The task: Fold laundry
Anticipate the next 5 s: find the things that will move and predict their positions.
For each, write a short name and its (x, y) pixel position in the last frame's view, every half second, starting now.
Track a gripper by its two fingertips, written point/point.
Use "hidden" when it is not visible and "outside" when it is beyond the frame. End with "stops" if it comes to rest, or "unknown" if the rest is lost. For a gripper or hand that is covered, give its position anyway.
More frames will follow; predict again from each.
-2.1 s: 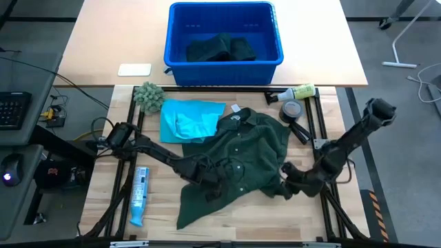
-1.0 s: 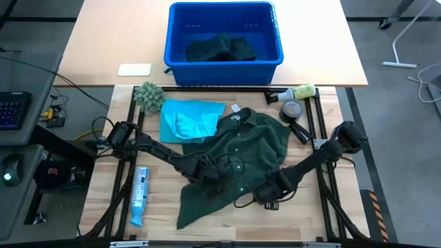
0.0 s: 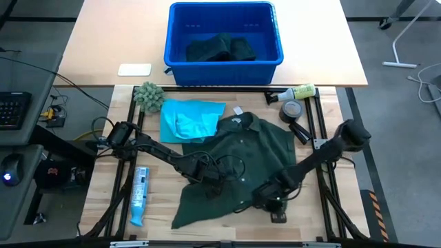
dark green button-up shirt: (237, 165) (242, 173) (245, 180) (246, 183) (247, 184) (247, 185) (244, 176) (241, 166) (240, 161) stops
turquoise plastic bag: (190, 121) (190, 121) (190, 121) (190, 121) (190, 121) (190, 121) (189, 118) (189, 114) stops
robot's left gripper: (216, 177)/(216, 177) (215, 177)/(215, 177) (214, 177)/(214, 177) (214, 177)/(214, 177) (215, 165)/(215, 165) (230, 157)/(230, 157) (217, 168)/(217, 168) (210, 147)/(210, 147) (209, 132)/(209, 132) (208, 143)/(208, 143) (204, 187)/(204, 187)
robot's right gripper: (271, 212)/(271, 212) (294, 229)/(294, 229) (298, 229)/(298, 229) (298, 233)/(296, 227) (282, 183)/(282, 183) (272, 166)/(272, 166) (271, 159)/(271, 159) (270, 137)/(270, 137) (266, 127)/(266, 127) (269, 132)/(269, 132) (278, 194)/(278, 194)

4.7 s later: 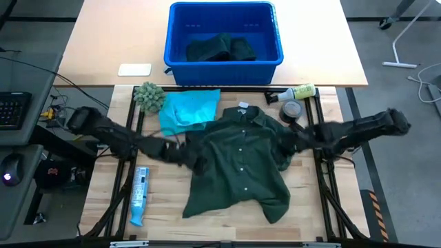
robot's left gripper: (207, 160)/(207, 160) (203, 190)/(203, 190) (205, 180)/(205, 180) (212, 181)/(212, 181) (213, 191)/(213, 191) (206, 184)/(206, 184) (211, 182)/(211, 182) (213, 178)/(213, 178) (213, 175)/(213, 175) (212, 175)/(212, 175) (217, 184)/(217, 184)
robot's right gripper: (272, 153)/(272, 153) (289, 215)/(289, 215) (289, 219)/(289, 219) (276, 212)/(276, 212) (269, 210)/(269, 210) (270, 218)/(270, 218) (269, 208)/(269, 208) (261, 205)/(261, 205) (276, 234)/(276, 234) (287, 241)/(287, 241) (263, 213)/(263, 213)

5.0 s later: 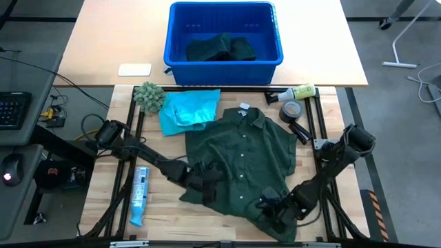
dark green button-up shirt: (243, 167) (243, 167) (243, 154) (243, 154) (243, 154) (243, 154) (243, 154) (242, 156) (240, 161) (239, 166) (237, 170)
robot's left gripper: (217, 184)/(217, 184) (226, 186)/(226, 186) (228, 161)/(228, 161) (220, 162)/(220, 162) (202, 196)/(202, 196) (182, 175)/(187, 181) (185, 180)/(191, 184) (195, 194)/(200, 198) (196, 225)/(196, 225) (185, 232)/(185, 232) (179, 227)/(182, 230)
robot's right gripper: (263, 213)/(263, 213) (258, 194)/(258, 194) (261, 159)/(261, 159) (265, 159)/(265, 159) (271, 179)/(271, 179) (272, 183)/(272, 183) (273, 185)/(273, 185) (274, 187)/(274, 187) (276, 191)/(276, 191) (277, 203)/(277, 203) (277, 202)/(277, 202)

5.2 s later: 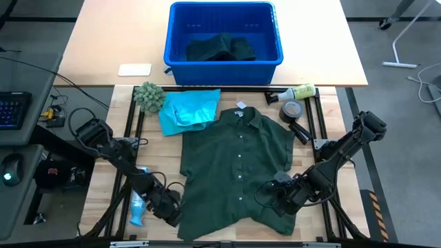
robot's left gripper: (169, 223)/(175, 227) (162, 224)/(166, 226) (189, 205)/(189, 205) (187, 203)/(187, 203) (167, 214)/(167, 214) (221, 182)/(221, 182) (238, 182)/(238, 182) (233, 171)/(233, 171) (223, 183)/(223, 183) (210, 227)/(209, 229) (190, 231)/(187, 242)
robot's right gripper: (278, 199)/(278, 199) (292, 198)/(292, 198) (308, 224)/(308, 224) outside (287, 242)/(287, 242) (274, 218)/(274, 218) (264, 212)/(264, 212) (280, 223)/(280, 223) (281, 224)/(281, 224) (274, 228)/(274, 227) (274, 232)/(276, 228)

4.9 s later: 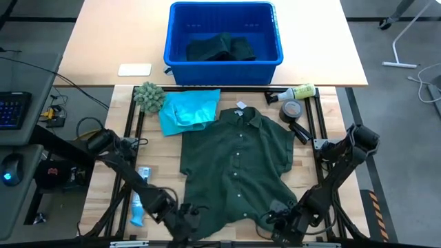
dark green button-up shirt: (238, 172) (238, 172) (238, 172) (239, 173) (239, 174) (240, 175) (240, 172) (239, 172) (239, 177) (238, 181) (238, 182)
robot's left gripper: (194, 232)/(191, 242) (192, 227)/(190, 238) (190, 221)/(190, 221) (189, 223)/(189, 223) (191, 221)/(191, 221) (190, 226)/(190, 226) (180, 206)/(180, 206) (176, 203)/(176, 203) (179, 209)/(180, 215) (168, 209)/(169, 217) (194, 175)/(194, 176)
robot's right gripper: (273, 232)/(275, 228) (277, 231)/(279, 226) (294, 243)/(296, 239) (287, 238)/(288, 230) (295, 231)/(295, 230) (298, 239)/(298, 239) (297, 234)/(297, 234) (296, 226)/(296, 226) (296, 231)/(297, 226) (300, 231)/(301, 225) (287, 194)/(287, 194)

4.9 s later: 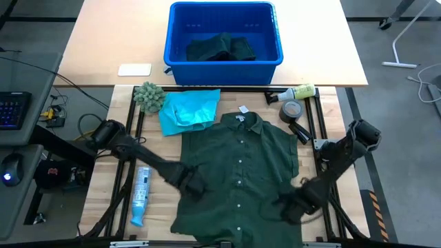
robot's left gripper: (187, 184)/(188, 187) (207, 161)/(207, 161) (209, 146)/(209, 146) (209, 148)/(209, 148) (197, 136)/(197, 136) (198, 128)/(198, 128) (205, 118)/(205, 118) (213, 130)/(213, 130) (218, 144)/(218, 144) (221, 139)/(225, 141) (220, 131)/(225, 135)
robot's right gripper: (292, 204)/(293, 203) (262, 165)/(262, 165) (270, 148)/(270, 148) (271, 154)/(271, 154) (272, 150)/(272, 150) (266, 136)/(266, 136) (258, 110)/(258, 110) (282, 132)/(282, 132) (280, 131)/(280, 131) (282, 132)/(285, 130) (287, 125)/(292, 123)

